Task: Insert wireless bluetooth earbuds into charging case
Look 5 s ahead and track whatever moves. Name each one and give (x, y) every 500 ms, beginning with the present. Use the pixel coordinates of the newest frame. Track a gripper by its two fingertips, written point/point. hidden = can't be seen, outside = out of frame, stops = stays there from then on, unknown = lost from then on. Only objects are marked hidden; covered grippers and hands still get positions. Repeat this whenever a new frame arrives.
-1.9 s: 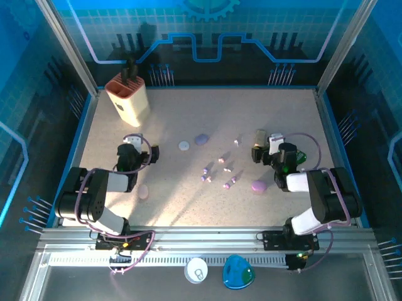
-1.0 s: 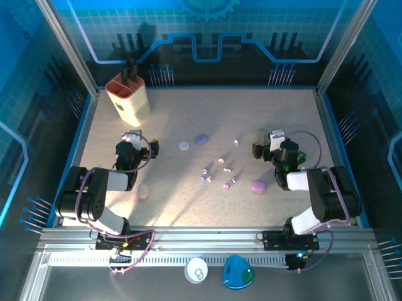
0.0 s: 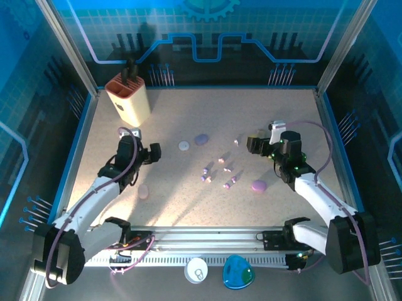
pink charging case: (143, 192) (143, 192) hidden hidden hidden (172, 158) (197, 159) (202, 159) (205, 158) (206, 157) (219, 152)
robot's left gripper: (132, 148)/(154, 146) (130, 181)/(153, 175) (135, 194)/(152, 189) (138, 195)/(149, 191) (145, 181)/(153, 179) (171, 160)/(178, 162) (199, 158)/(202, 165) (204, 162)/(206, 170) (206, 162)/(208, 170) (207, 162)/(209, 171) (203, 145)/(213, 166)
robot's right gripper: (253, 135)/(274, 135) (228, 152)/(246, 150) (226, 150)/(244, 150) (226, 150)/(243, 151) (234, 147)/(250, 150) (229, 154)/(243, 157) (216, 159)/(227, 163) (208, 160)/(216, 164) (208, 162)/(214, 166) (209, 163)/(212, 165) (223, 150)/(225, 152)

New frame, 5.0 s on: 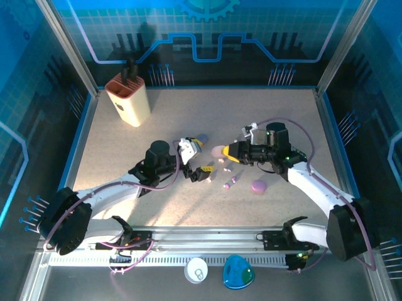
pink charging case: (219, 152) (226, 148) (229, 148) (230, 149) (230, 149) (229, 149) (229, 150) (227, 151) (224, 153) (222, 154) (220, 155)
robot's left gripper: (203, 144)/(213, 166) (217, 144)/(225, 165) (223, 142)/(229, 160) (230, 141)/(233, 156) (231, 143)/(234, 157) (231, 145)/(234, 157) (232, 147)/(233, 156) (224, 150)/(226, 158) (223, 151)/(225, 159) (222, 152)/(224, 160) (222, 156)/(223, 163)
robot's right gripper: (224, 150)/(225, 152) (232, 146)/(231, 149) (235, 145)/(234, 148) (236, 148)/(234, 151) (236, 147)/(234, 150) (236, 148)/(235, 151) (238, 146)/(234, 154) (246, 137)/(250, 142) (226, 156)/(239, 140) (221, 150)/(236, 134) (223, 142)/(240, 127)

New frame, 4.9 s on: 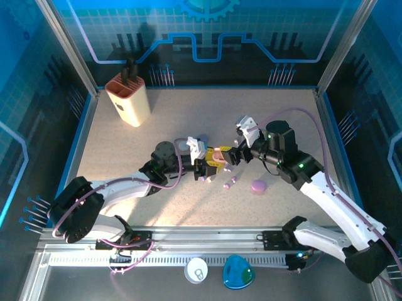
pink charging case: (220, 155) (220, 154) (220, 154) (219, 156) (208, 151) (191, 141) (177, 132) (173, 131) (169, 126) (165, 122) (161, 117)
robot's left gripper: (222, 155)/(224, 162) (221, 155)/(223, 163) (221, 155)/(222, 164) (219, 156)/(221, 164) (208, 152)/(211, 159) (197, 147)/(200, 154) (176, 133)/(181, 138) (173, 132)/(178, 137) (173, 132)/(178, 137) (168, 126)/(173, 131) (162, 118)/(167, 123)
robot's right gripper: (223, 144)/(240, 129) (223, 142)/(240, 126) (222, 151)/(235, 135) (224, 150)/(237, 136) (241, 138)/(256, 135) (220, 162)/(232, 163) (208, 176)/(217, 175) (206, 178)/(216, 174) (213, 179)/(222, 173) (210, 177)/(222, 170) (209, 174)/(218, 170)

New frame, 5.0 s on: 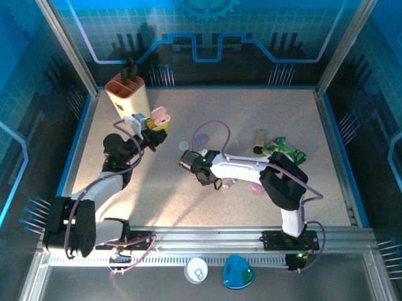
pink charging case: (161, 117) (160, 116) (160, 116) (160, 116) (162, 117) (167, 120) (176, 127) (191, 140) (202, 151) stops
robot's left gripper: (162, 118)/(167, 123) (162, 118)/(167, 122) (162, 118)/(167, 122) (162, 118)/(167, 123) (162, 118)/(167, 123) (164, 120)/(169, 124) (179, 129)/(183, 135) (195, 143)/(198, 150) (203, 151)/(204, 158) stops
robot's right gripper: (209, 174)/(218, 170) (207, 175)/(214, 171) (207, 174)/(214, 171) (210, 176)/(216, 173) (211, 175)/(215, 173) (218, 171)/(223, 170) (233, 163)/(237, 163) (234, 158)/(238, 158) (215, 154)/(218, 152) (207, 153)/(210, 152) (206, 151)/(209, 149)

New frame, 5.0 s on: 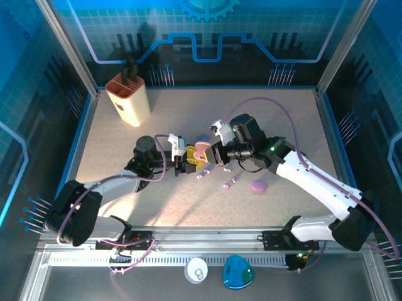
pink charging case: (202, 152) (199, 149) (195, 146) (190, 144) (189, 144) (189, 144) (183, 141) (168, 133) (158, 129) stops
pink earbud: hidden hidden (198, 149) (194, 146) (193, 147) (193, 147) (187, 143) (173, 135) (163, 130) stops
robot's left gripper: (204, 153)/(205, 161) (204, 152)/(205, 160) (199, 148)/(201, 155) (191, 143)/(194, 150) (191, 144)/(193, 151) (190, 144)/(193, 151) (187, 145)/(190, 152) (171, 135)/(175, 140) (159, 130)/(165, 134) stops
robot's right gripper: (206, 151)/(209, 149) (206, 152)/(210, 150) (211, 157)/(221, 152) (223, 155)/(232, 157) (218, 158)/(227, 160) (215, 160)/(224, 162) (204, 159)/(214, 159) (210, 155)/(221, 154) (211, 156)/(218, 151) stops

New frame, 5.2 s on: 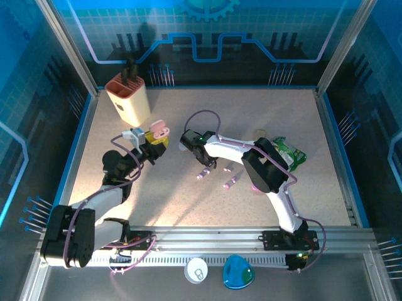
pink charging case: (160, 130) (168, 133) (188, 129) (200, 135) (205, 137) (205, 137) (205, 138) (204, 138) (203, 140) stops
pink earbud: (165, 131) (172, 135) (192, 130) hidden hidden hidden hidden hidden hidden (207, 144) hidden
robot's left gripper: (161, 131)/(166, 136) (169, 135)/(174, 139) (189, 130)/(194, 135) (204, 134)/(208, 141) (205, 136)/(209, 142) (205, 137)/(210, 143) (204, 136)/(209, 143) (204, 136)/(208, 143) (203, 140)/(208, 147) (203, 140)/(207, 147) (205, 137)/(209, 143)
robot's right gripper: (214, 155)/(217, 152) (219, 151)/(223, 149) (214, 144)/(218, 143) (202, 139)/(205, 138) (201, 136)/(205, 136) (200, 136)/(203, 136) (200, 135)/(204, 135) (202, 135)/(208, 134) (200, 127)/(204, 126) (203, 132)/(209, 131) (208, 135)/(216, 138)

